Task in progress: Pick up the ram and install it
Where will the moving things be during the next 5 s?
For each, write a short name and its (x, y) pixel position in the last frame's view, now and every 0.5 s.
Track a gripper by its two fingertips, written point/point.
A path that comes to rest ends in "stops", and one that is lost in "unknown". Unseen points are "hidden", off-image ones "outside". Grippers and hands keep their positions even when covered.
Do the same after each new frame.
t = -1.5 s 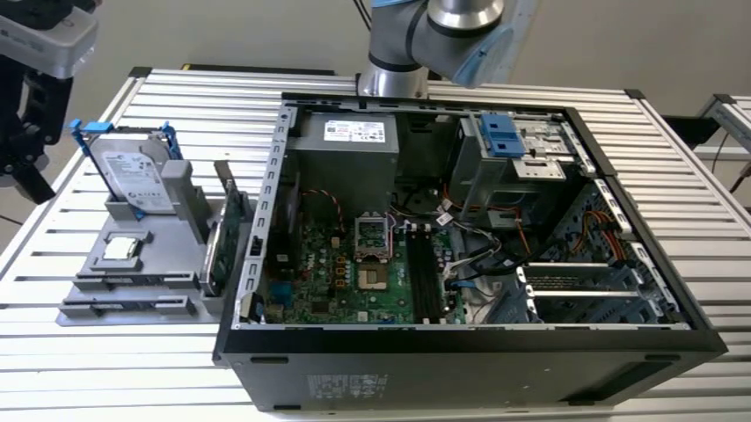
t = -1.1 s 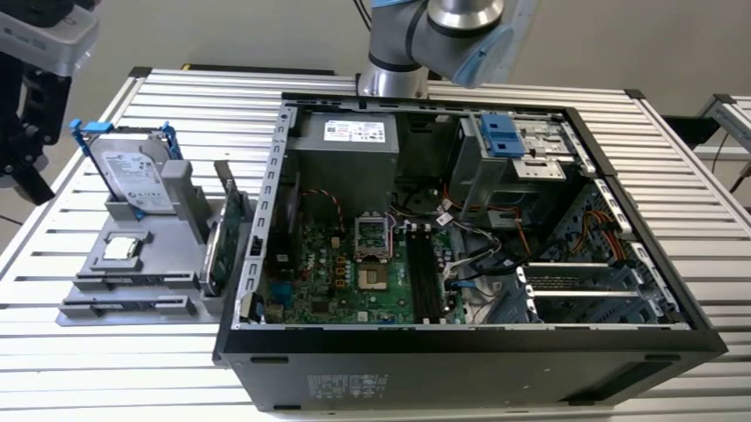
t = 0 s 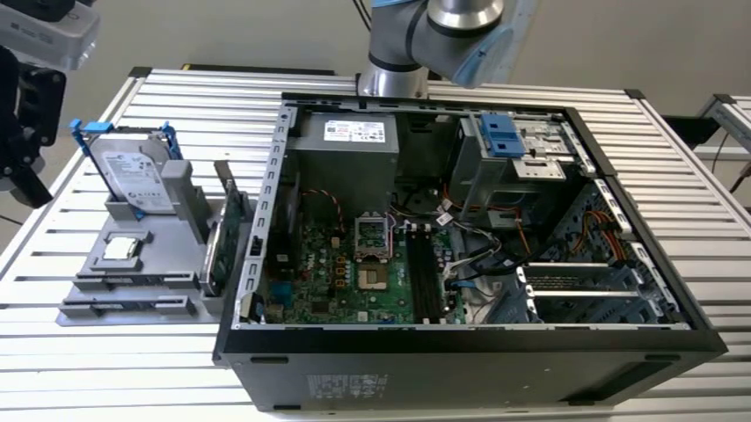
gripper: (36, 199)/(36, 199) (35, 200)/(35, 200) (34, 202)/(34, 202) (33, 203)/(33, 203) (33, 204)/(33, 204) (36, 202)/(36, 202) (39, 198)/(39, 198) (43, 194)/(43, 194) (46, 188)/(46, 188) (46, 188)/(46, 188) (64, 142)/(5, 218)

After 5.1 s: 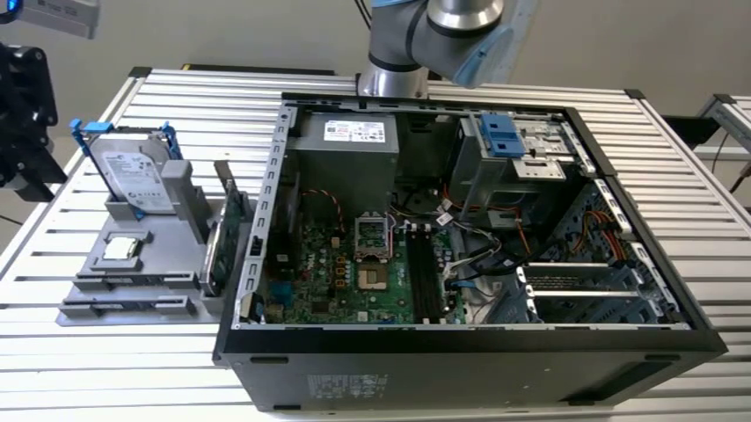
gripper: (64, 142)/(6, 218) (64, 141)/(6, 218) (65, 141)/(7, 218) (65, 140)/(7, 217) (65, 140)/(7, 217) (67, 143)/(10, 220) (69, 147)/(14, 223) (72, 150)/(18, 226) (73, 152)/(21, 228) stops

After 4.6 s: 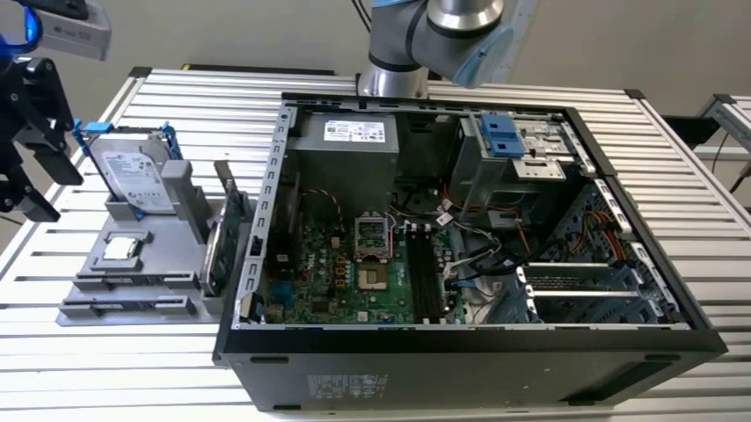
gripper: (75, 154)/(23, 231) (76, 156)/(25, 232) (77, 158)/(27, 234) (79, 161)/(29, 237) (80, 163)/(31, 239) (82, 166)/(33, 241) (83, 168)/(36, 243) (85, 170)/(38, 246) (86, 173)/(40, 248) stops

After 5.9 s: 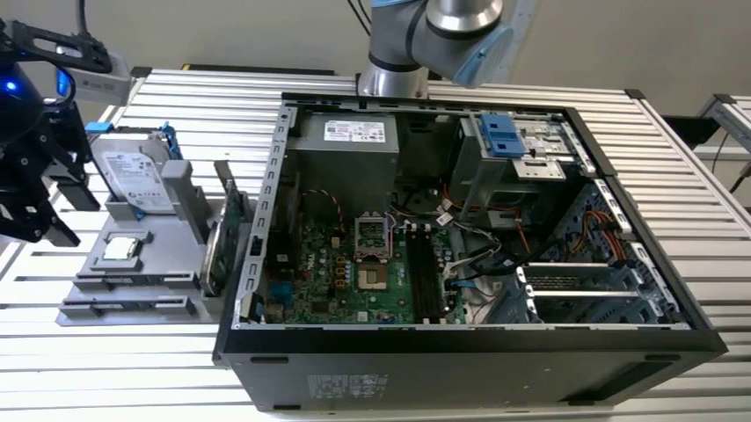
gripper: (92, 182)/(47, 256) (93, 184)/(50, 258) (95, 187)/(52, 261) (96, 189)/(54, 263) (98, 191)/(56, 265) (99, 193)/(58, 267) (99, 195)/(59, 268) (100, 196)/(61, 269) (102, 199)/(63, 272) stops

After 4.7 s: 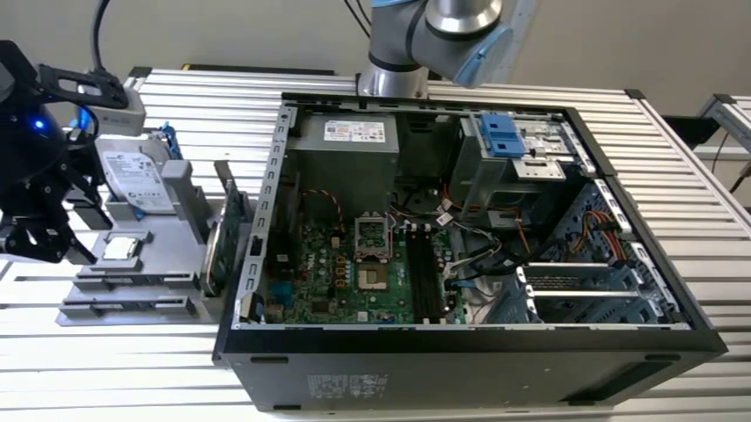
gripper: (104, 203)/(66, 275) (105, 204)/(68, 276) (107, 206)/(70, 278) (108, 209)/(71, 281) (108, 212)/(72, 284) (110, 216)/(75, 287) (112, 219)/(78, 290) (113, 222)/(81, 293) (115, 225)/(83, 295) stops

